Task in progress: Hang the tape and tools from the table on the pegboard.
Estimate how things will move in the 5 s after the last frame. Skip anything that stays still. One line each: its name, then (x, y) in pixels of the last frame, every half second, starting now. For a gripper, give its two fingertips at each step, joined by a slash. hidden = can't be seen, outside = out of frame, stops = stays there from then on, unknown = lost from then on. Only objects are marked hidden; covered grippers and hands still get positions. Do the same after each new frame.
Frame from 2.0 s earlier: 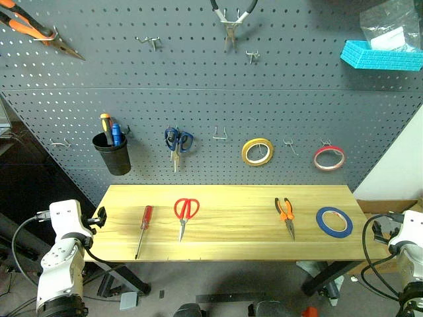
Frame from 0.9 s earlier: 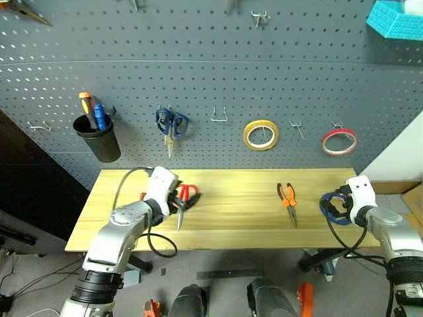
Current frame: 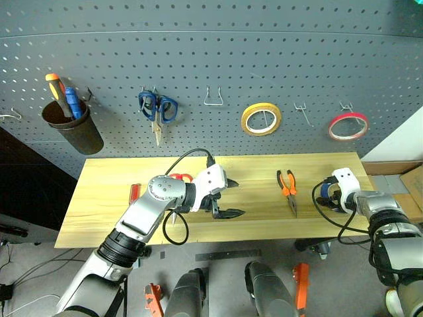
blue tape roll: (339, 194) (333, 193) (340, 184) (324, 116) (304, 122) (299, 119) (293, 116) stops
orange and black pliers: (289, 191) (289, 191) (289, 188) (291, 190) (291, 190) (288, 188) (285, 187) (282, 186) (249, 168) (222, 86) (202, 38)
left gripper: (239, 184)/(246, 212) (248, 182)/(254, 211) (243, 166)/(253, 194) (239, 136)/(252, 165) (242, 130)/(257, 158) (229, 139)/(242, 167) (217, 147)/(229, 174) (188, 147)/(203, 169) (156, 151)/(176, 169) (138, 139)/(162, 153) (139, 129)/(165, 143)
right gripper: (317, 199)/(336, 195) (322, 203)/(329, 199) (332, 196)/(340, 192) (303, 141)/(309, 131) (287, 157)/(301, 143) (281, 173)/(297, 166) (278, 186)/(292, 184) (277, 186)/(286, 184) (244, 172)/(255, 170) (218, 97)/(230, 95) (199, 52)/(211, 49)

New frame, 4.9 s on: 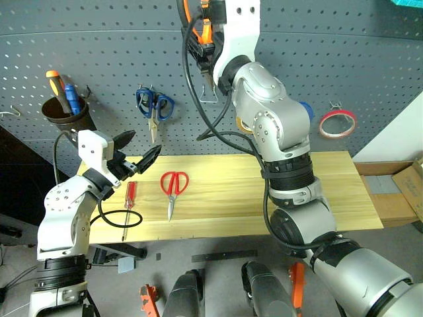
blue tape roll: (293, 118) (294, 122) (296, 123) (297, 124) (299, 126) (300, 126) stops
orange and black pliers: (204, 34) (197, 53) (207, 68) (217, 83) (223, 91) stops
red-handled scissors: (173, 192) (175, 192) (177, 191) (179, 191) (181, 190) (182, 190) (182, 190) (181, 190) (177, 175) (168, 153) (159, 131)
red-handled screwdriver: (129, 208) (131, 207) (133, 205) (136, 204) stops
left gripper: (135, 131)/(161, 145) (154, 118)/(179, 133) (157, 118)/(182, 134) (161, 118)/(185, 134) (160, 128)/(184, 142) (149, 181)/(174, 184) (158, 194)/(177, 195) (169, 196)/(180, 195) (167, 182)/(172, 182) (156, 160)/(161, 161) (144, 138)/(149, 140)
right gripper: (200, 48)/(213, 46) (194, 67)/(206, 63) (202, 80)/(216, 78) (211, 94)/(225, 92) (208, 120)/(239, 116) (199, 176)/(223, 168) (195, 190)/(218, 179) (197, 190)/(220, 177) (205, 187)/(225, 168) (214, 183)/(231, 155) (224, 179)/(237, 143)

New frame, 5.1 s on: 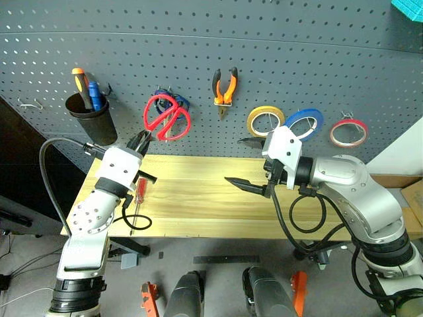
blue tape roll: (303, 125) (301, 125) (299, 125) (303, 122) (301, 118) (299, 118) (303, 120) (305, 124) (301, 125) (300, 125) (295, 124)
orange and black pliers: (225, 90) (223, 90) (221, 90) (224, 87) (217, 83) (215, 83) (220, 83) (226, 87) (224, 89) (222, 90) (217, 92)
red-handled scissors: (161, 125) (163, 120) (166, 116) (167, 112) (157, 109) (156, 110) (162, 110) (169, 112) (166, 113) (166, 114) (162, 117)
red-handled screwdriver: (138, 204) (137, 204) (135, 205) (137, 201) (136, 200) (133, 201) (108, 173) (73, 56) (59, 51) (76, 75) (90, 97)
left gripper: (145, 131)/(151, 133) (145, 133)/(159, 139) (145, 158)/(168, 162) (106, 187)/(128, 185) (127, 191)/(143, 190) (131, 193)/(138, 192) (105, 163)/(114, 162) (61, 32)/(83, 36) (40, 18)/(60, 19) (75, 60)/(96, 64) (132, 97)/(161, 107)
right gripper: (224, 178)/(237, 141) (222, 173)/(236, 137) (217, 174)/(233, 140) (194, 178)/(219, 166) (187, 174)/(213, 162) (184, 177)/(206, 157) (171, 174)/(185, 135) (174, 164)/(188, 127) (171, 149)/(187, 111) (182, 155)/(198, 117) (208, 170)/(222, 132)

